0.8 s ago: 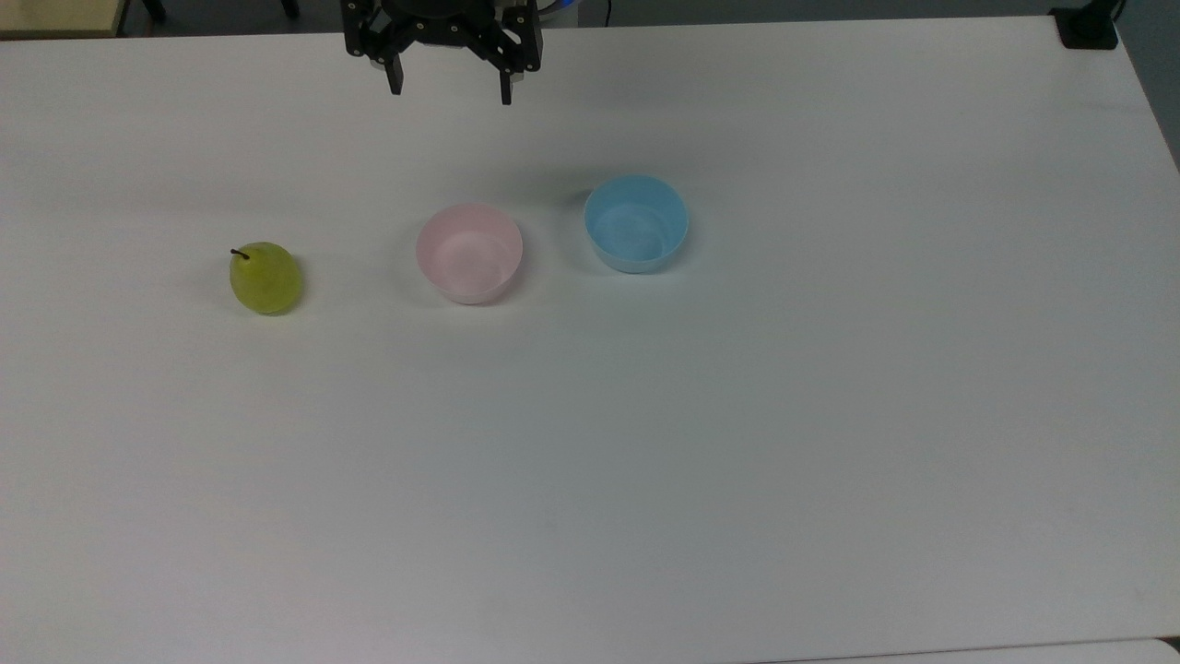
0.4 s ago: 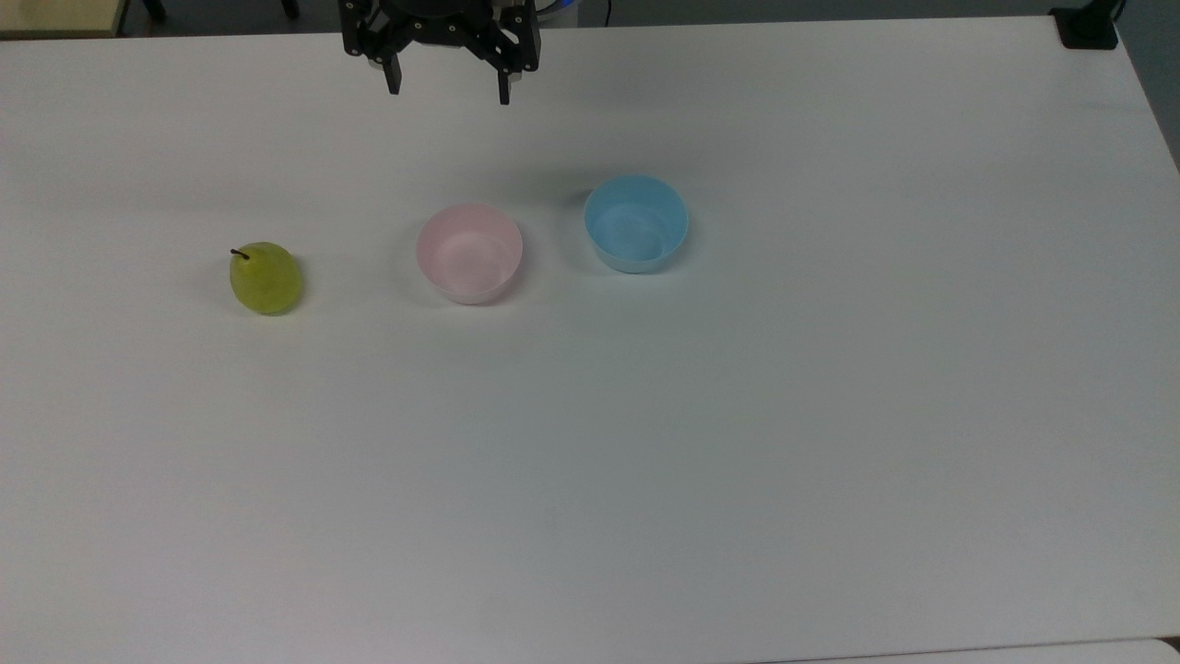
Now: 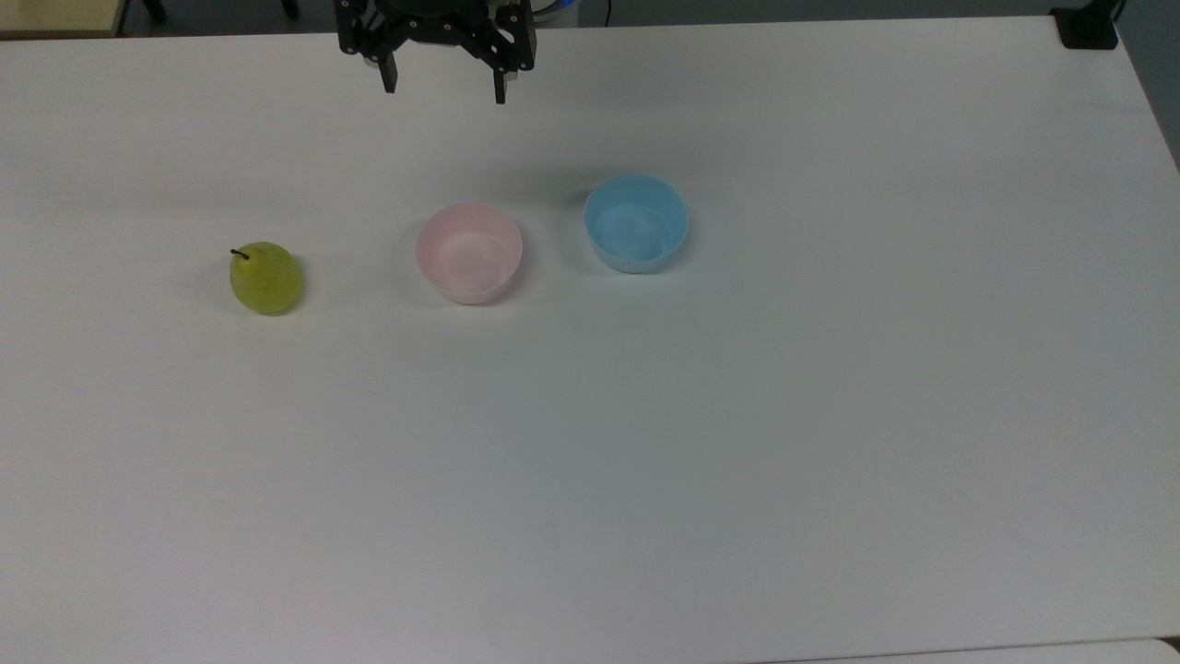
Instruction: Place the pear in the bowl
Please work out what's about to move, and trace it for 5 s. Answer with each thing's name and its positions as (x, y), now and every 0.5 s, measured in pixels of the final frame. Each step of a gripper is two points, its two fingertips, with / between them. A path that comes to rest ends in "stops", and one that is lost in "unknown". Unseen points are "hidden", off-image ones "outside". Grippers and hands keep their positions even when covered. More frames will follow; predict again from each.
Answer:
green pear: (265, 278) (265, 278) (265, 278) (265, 278) (265, 278) (265, 279) (254, 276) (236, 231) (302, 197) (426, 203) (483, 230)
gripper: (397, 91)/(497, 104) (331, 84)/(431, 95) (244, 119)/(343, 127) (220, 208)/(311, 213) (218, 271)/(302, 276) (225, 279)/(303, 282) (231, 280)/(290, 283) (199, 232)/(262, 236) (253, 186)/(320, 190) (405, 200)/(468, 209) (456, 237)/(514, 244)

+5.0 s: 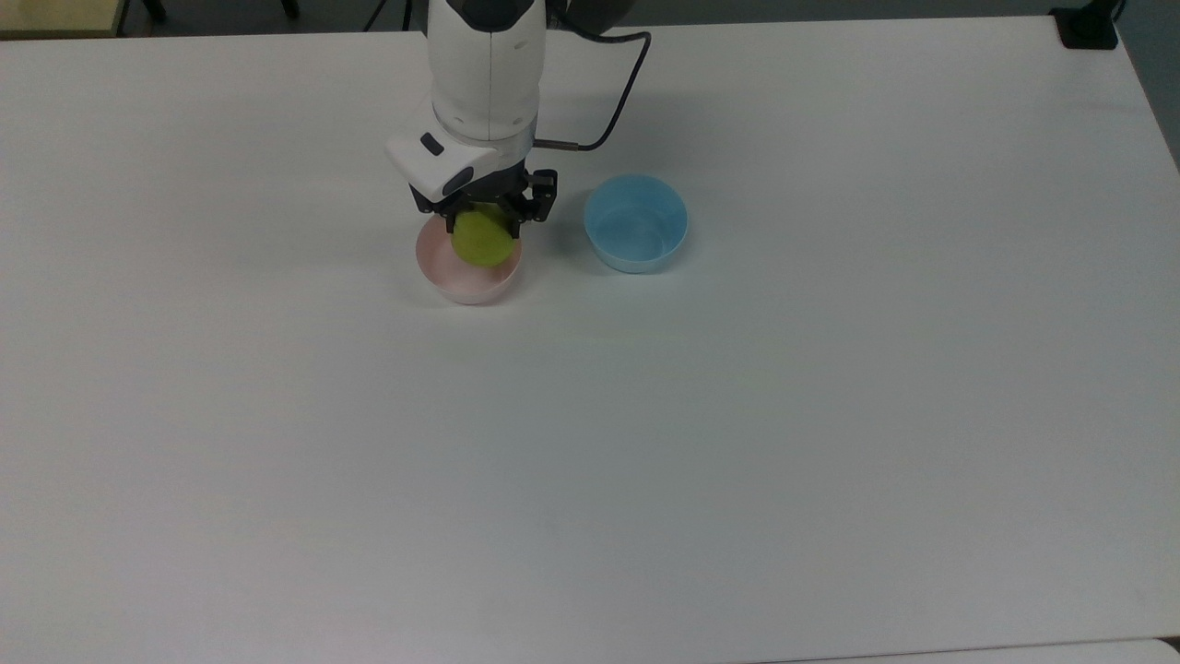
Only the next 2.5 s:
green pear: (483, 231) (479, 255) stops
gripper: (456, 237)/(514, 244) (455, 262)/(511, 269) (434, 261)/(509, 272) (413, 207)/(499, 222) (433, 141)/(532, 155) unknown

